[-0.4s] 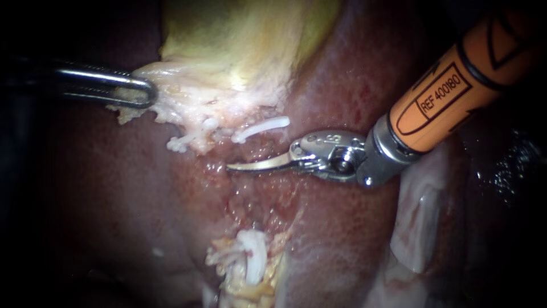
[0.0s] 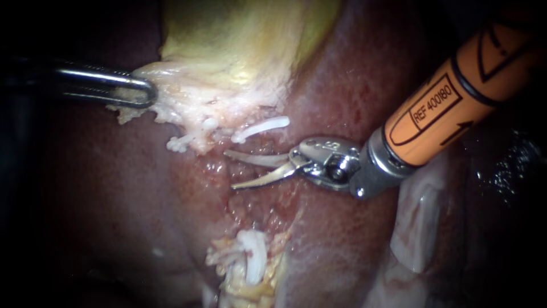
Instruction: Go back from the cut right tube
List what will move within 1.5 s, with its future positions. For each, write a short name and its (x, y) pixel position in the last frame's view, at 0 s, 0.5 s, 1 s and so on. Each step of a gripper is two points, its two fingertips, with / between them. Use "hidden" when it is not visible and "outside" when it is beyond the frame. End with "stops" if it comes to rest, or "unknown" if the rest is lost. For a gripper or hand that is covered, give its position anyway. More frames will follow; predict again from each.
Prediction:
left gripper: (156, 91)/(154, 98) (156, 91)/(154, 98) (163, 98)/(160, 105) (167, 102)/(164, 110)
right gripper: (225, 152)/(232, 187) (253, 154)/(256, 198) (298, 159)/(301, 208) (325, 163)/(328, 213)

